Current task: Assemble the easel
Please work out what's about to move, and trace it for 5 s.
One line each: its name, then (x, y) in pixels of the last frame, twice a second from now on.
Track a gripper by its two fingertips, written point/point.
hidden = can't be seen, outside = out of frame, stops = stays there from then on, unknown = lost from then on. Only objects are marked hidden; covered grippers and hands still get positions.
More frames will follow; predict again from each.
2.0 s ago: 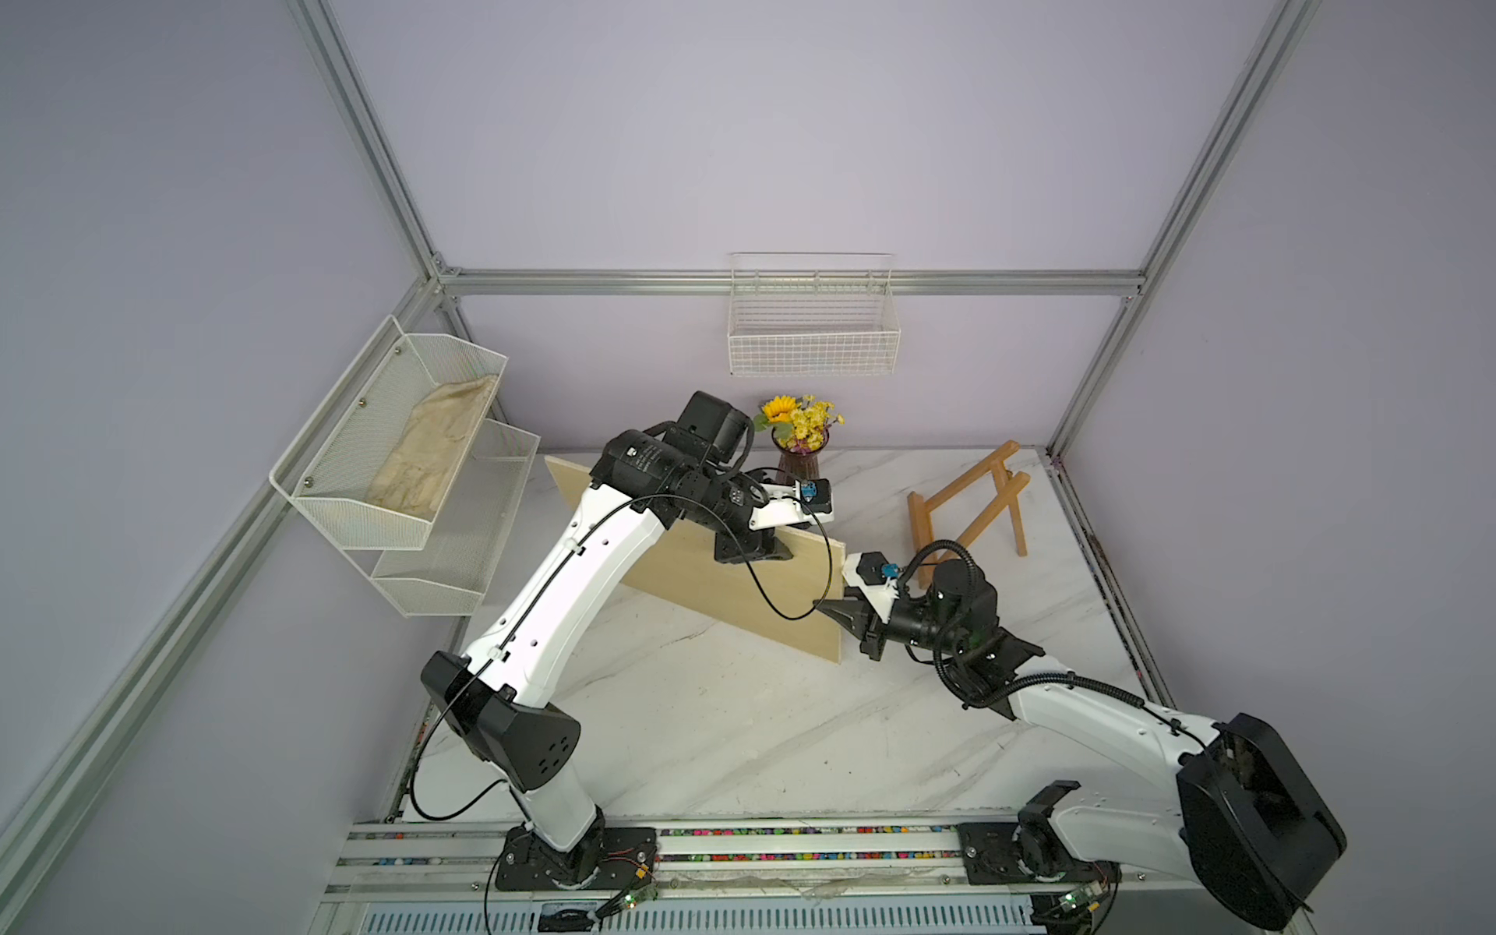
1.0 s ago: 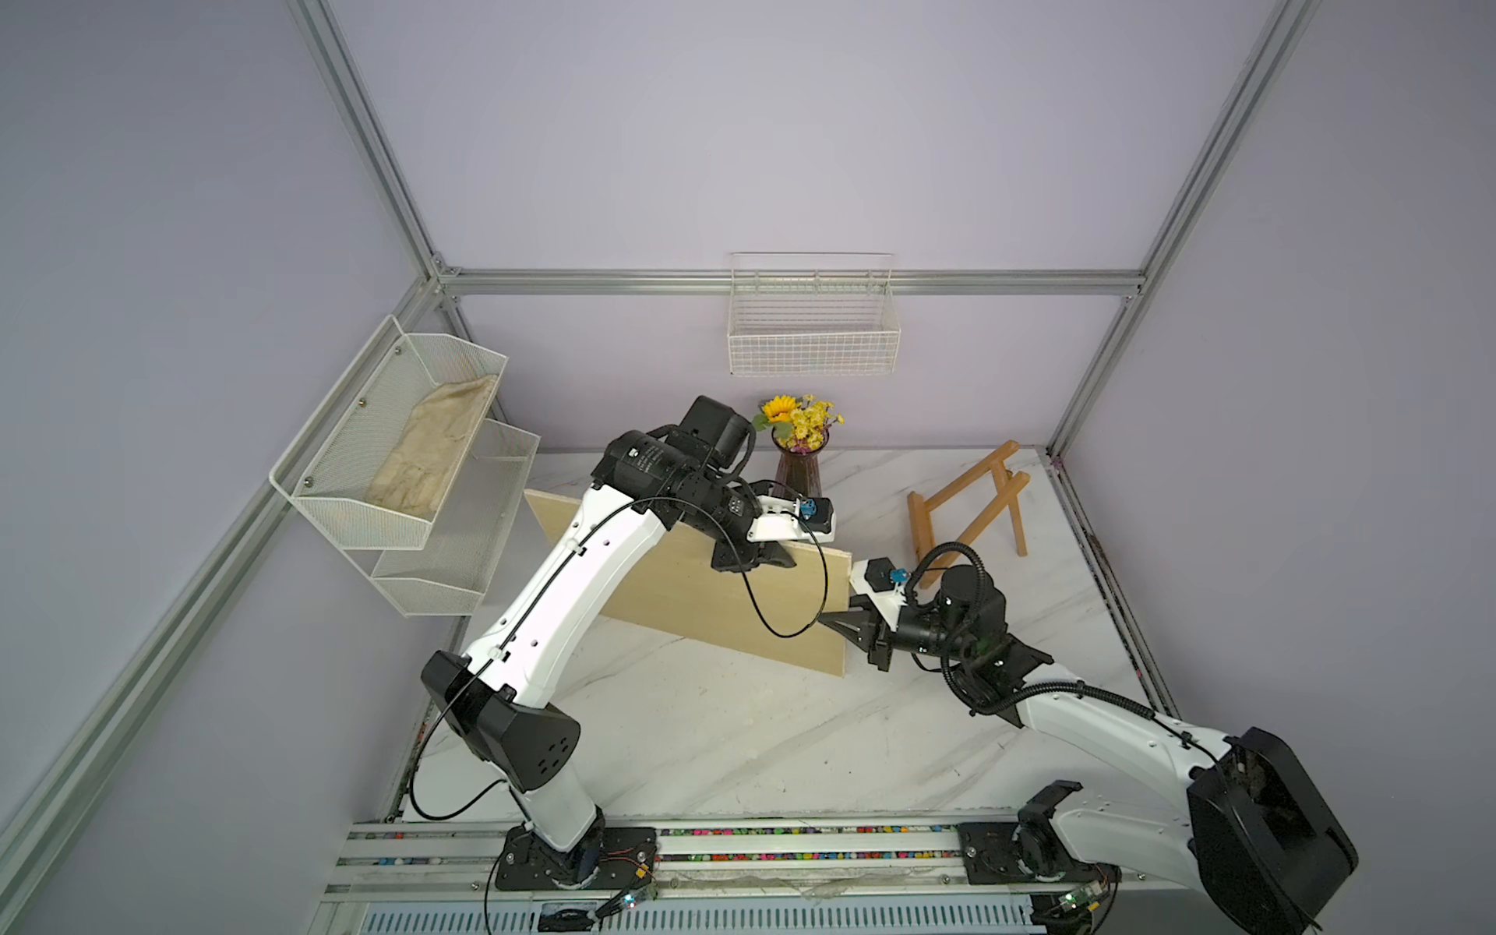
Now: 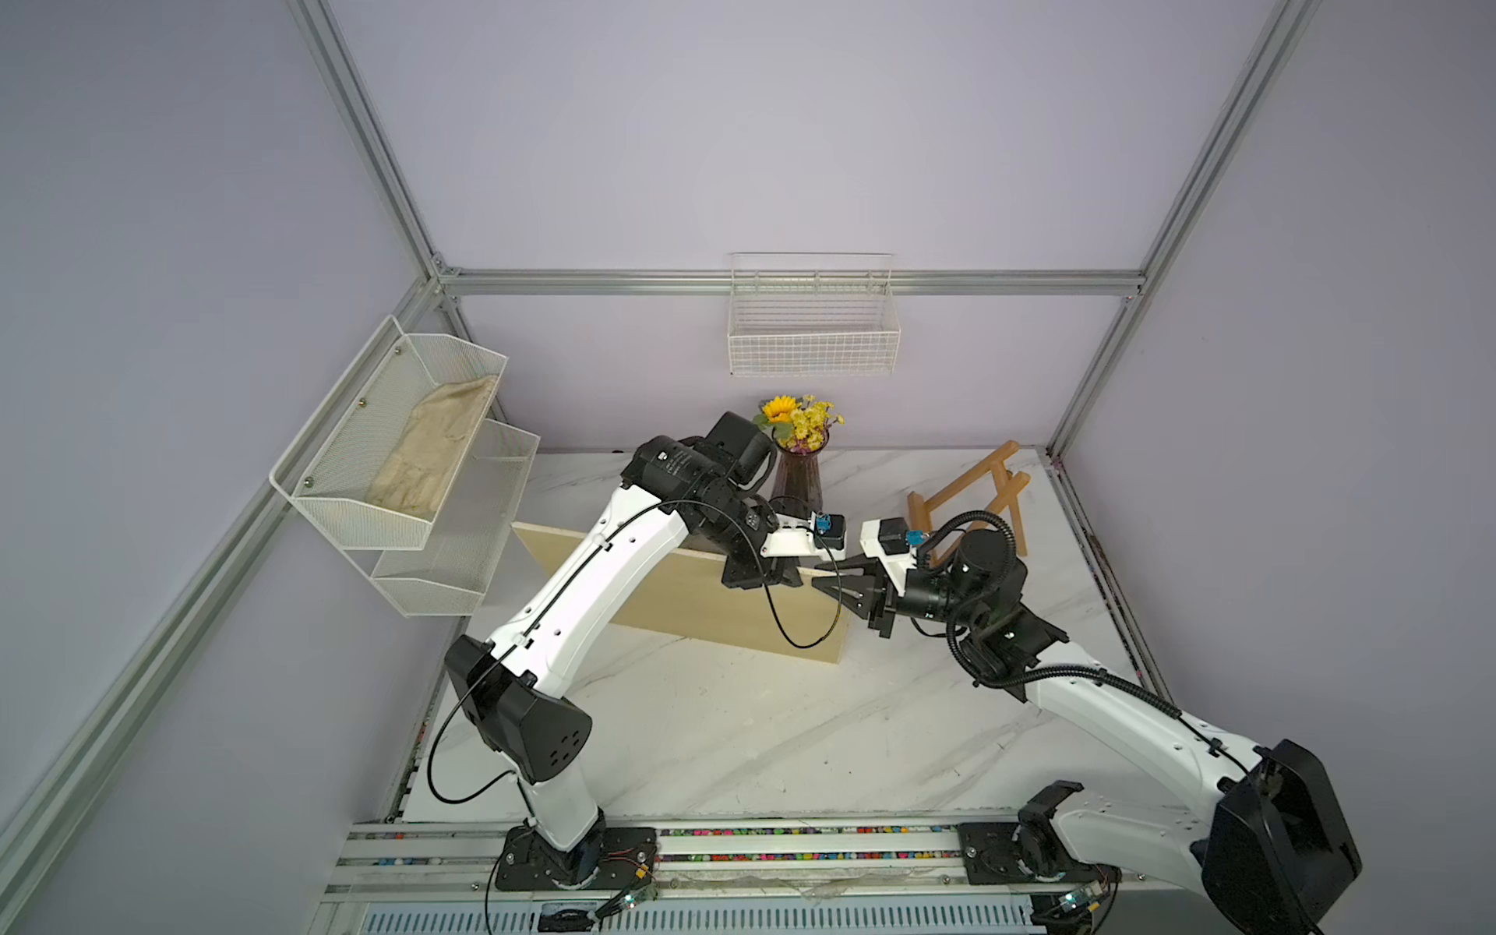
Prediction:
light plywood board: (690, 594) (700, 593) (711, 592) (713, 591) (713, 591) (713, 592) (715, 592) (717, 593) (725, 597) stops
robot's left gripper: (802, 575)/(801, 580) (811, 549)/(810, 578) (756, 476)/(799, 531) (569, 483)/(644, 480) (527, 500)/(595, 480) (547, 500)/(606, 480) (557, 500)/(611, 481) (565, 498)/(617, 481) (567, 502)/(618, 485) (577, 505)/(628, 489) (583, 505)/(634, 490)
robot's right gripper: (812, 583)/(814, 573) (815, 580)/(817, 572) (825, 583)/(827, 577) (822, 590)/(824, 583) (821, 592)/(823, 585) (821, 593)/(823, 586) (817, 596)/(821, 585) (809, 593)/(816, 574) (796, 594)/(804, 575) (757, 596)/(769, 578) (730, 581)/(740, 570)

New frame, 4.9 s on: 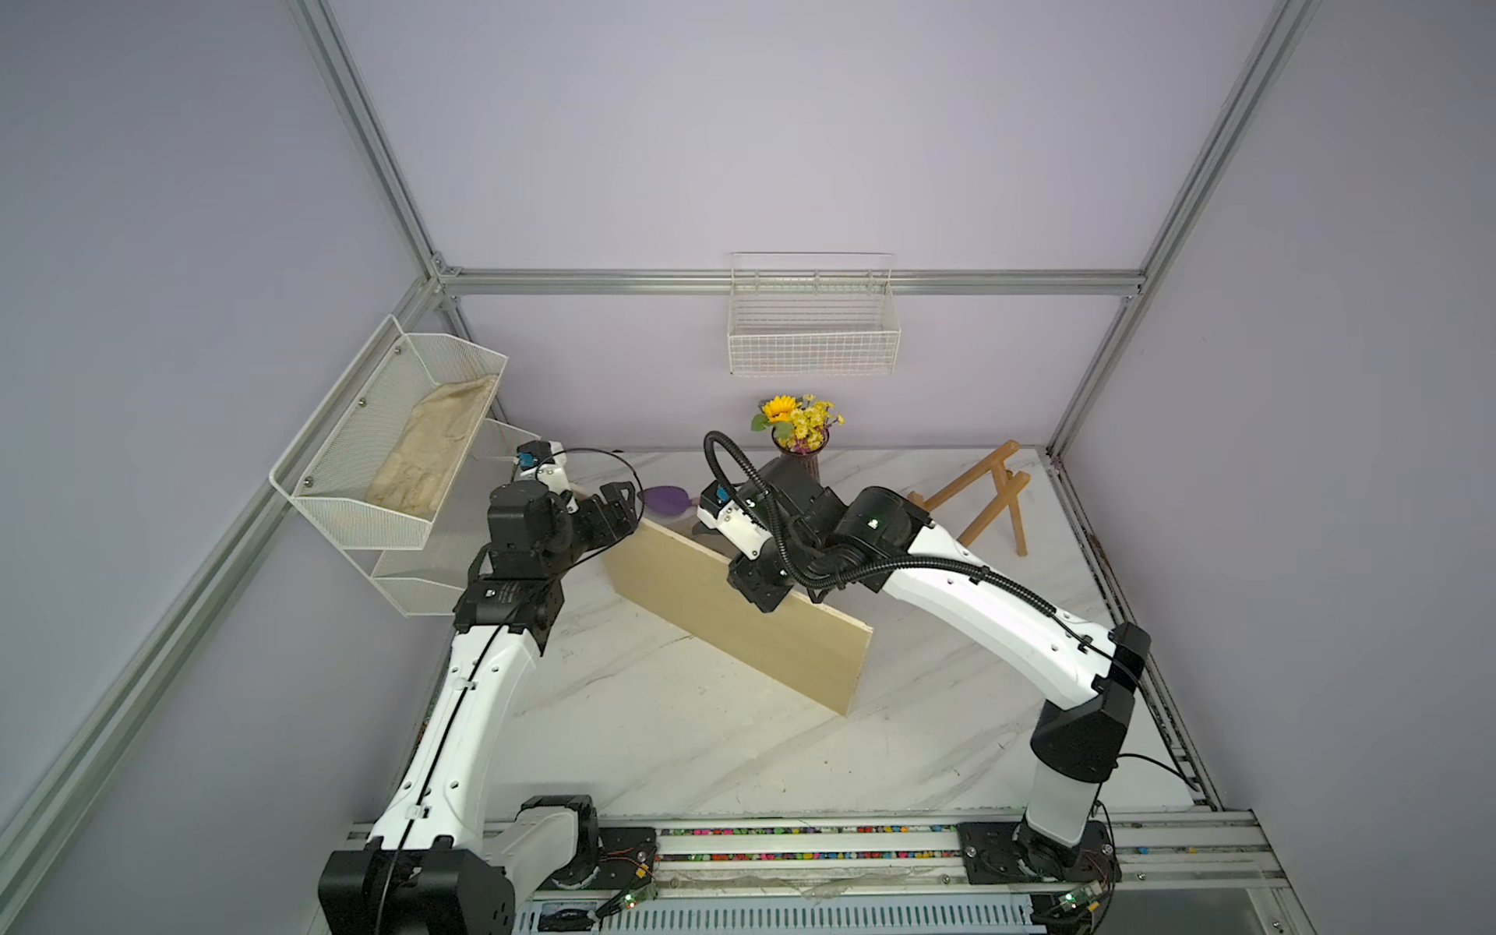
light plywood board: (734, 601) (729, 601) (757, 610) (837, 587) (905, 584) (954, 570) (958, 514) (967, 507) (975, 500) (972, 503) (956, 507)
robot's left gripper: (583, 505)/(634, 490) (588, 505)/(641, 489) (585, 517)/(642, 501) (615, 526)/(673, 514) (671, 539)/(729, 534) (719, 544)/(776, 546) (745, 551)/(800, 554) (760, 558)/(815, 563) stops
robot's right gripper: (731, 583)/(743, 570) (730, 581)/(736, 575) (762, 582)/(768, 578) (846, 560)/(853, 557) (916, 555)/(924, 554) (969, 548)/(978, 549) (974, 487)/(982, 488) (990, 469)/(997, 470) (993, 461)/(1000, 463) (987, 462)/(994, 464) (978, 466)/(984, 467)

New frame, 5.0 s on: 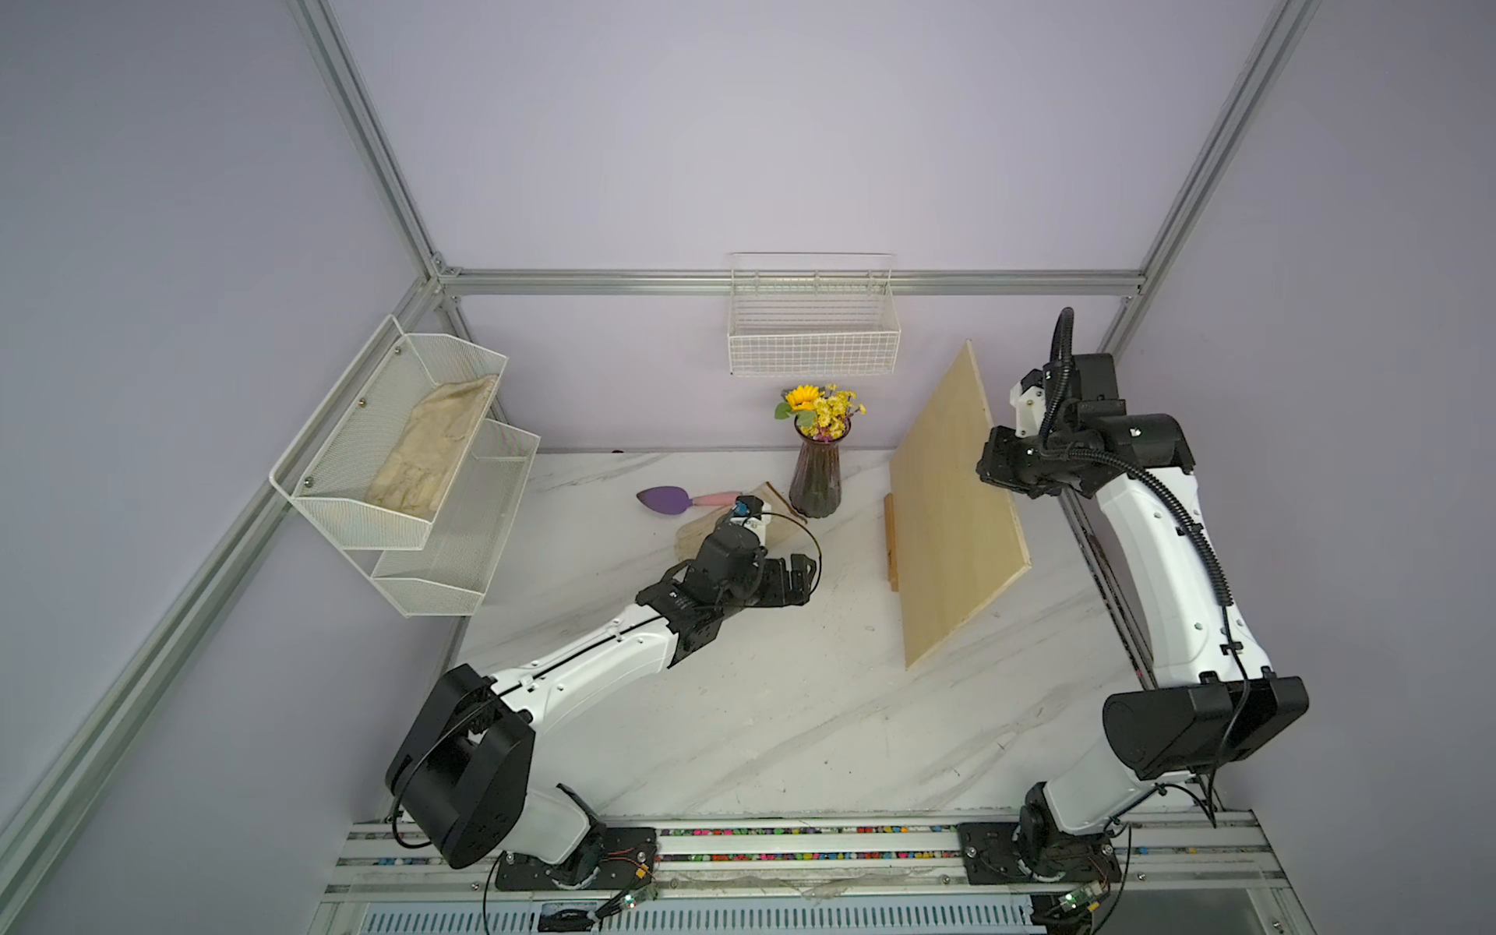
robot's left gripper: (760, 562)/(814, 565) (759, 562)/(813, 565) (758, 561)/(813, 564) (757, 561)/(812, 564) (755, 562)/(810, 565) (752, 558)/(807, 561) (735, 550)/(793, 554) (671, 531)/(732, 525) (576, 564)/(638, 542) (540, 585)/(601, 567) (568, 584)/(627, 578)
robot's right gripper: (978, 466)/(984, 467) (991, 475)/(998, 478) (994, 479)/(1000, 482) (996, 484)/(1001, 487) (997, 484)/(1003, 487) (997, 470)/(1012, 480) (1040, 423)/(1085, 456) (1082, 483)/(1137, 527) (1062, 569)/(1115, 613) (1006, 570)/(1057, 597) (960, 564)/(1010, 575)

